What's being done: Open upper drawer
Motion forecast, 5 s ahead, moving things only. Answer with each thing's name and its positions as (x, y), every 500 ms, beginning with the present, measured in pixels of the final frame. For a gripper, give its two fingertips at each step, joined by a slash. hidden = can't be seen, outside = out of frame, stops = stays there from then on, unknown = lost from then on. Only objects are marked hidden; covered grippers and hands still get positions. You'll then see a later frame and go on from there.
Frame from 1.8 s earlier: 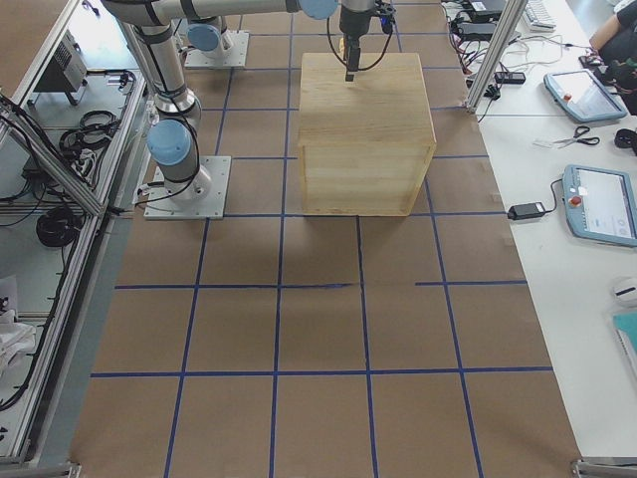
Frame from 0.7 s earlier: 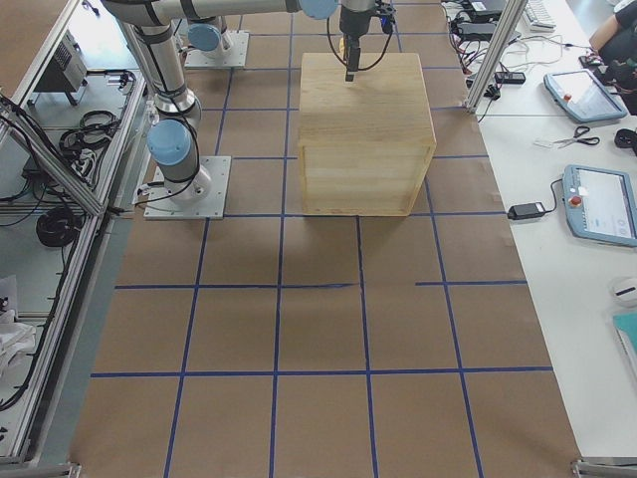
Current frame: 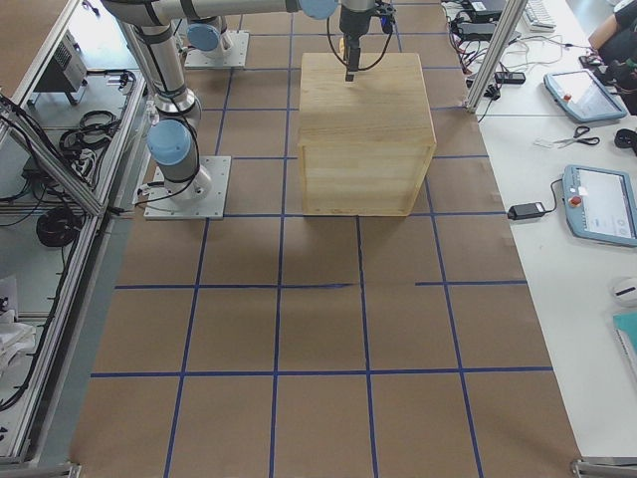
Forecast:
robot's left gripper: outside outside/(356, 1) (357, 12)/(359, 23) (356, 36)/(357, 45) (357, 49)/(357, 58) (359, 56)/(358, 65) (361, 61)/(361, 70) (361, 64)/(361, 73) (361, 66)/(360, 75) stops

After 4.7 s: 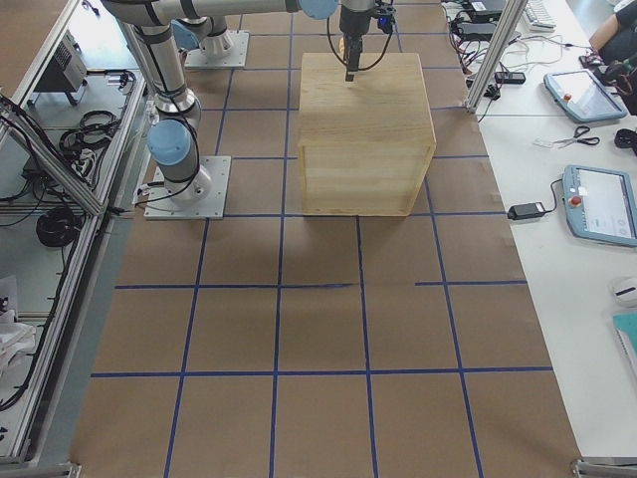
robot's left gripper: (360, 68)/(359, 77) (360, 69)/(359, 79) (362, 67)/(361, 78) (362, 64)/(362, 75) (362, 62)/(361, 73) (363, 60)/(362, 72) (363, 57)/(363, 69) (364, 54)/(363, 66) stops

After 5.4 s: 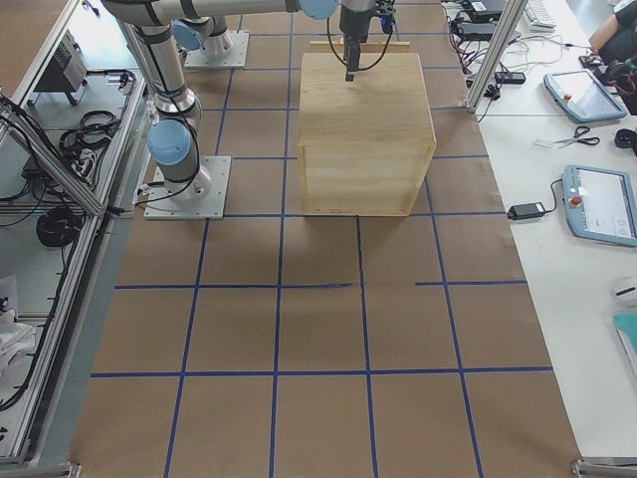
wooden upper drawer: (362, 81) (362, 77) (361, 74) (361, 71) (361, 69) stops
robot's left gripper: (366, 47)/(365, 60) (369, 43)/(368, 55) (369, 42)/(368, 54) (370, 39)/(368, 51) (371, 36)/(369, 49) (371, 34)/(369, 47) (369, 23)/(367, 36) (370, 3)/(370, 17) outside outside outside

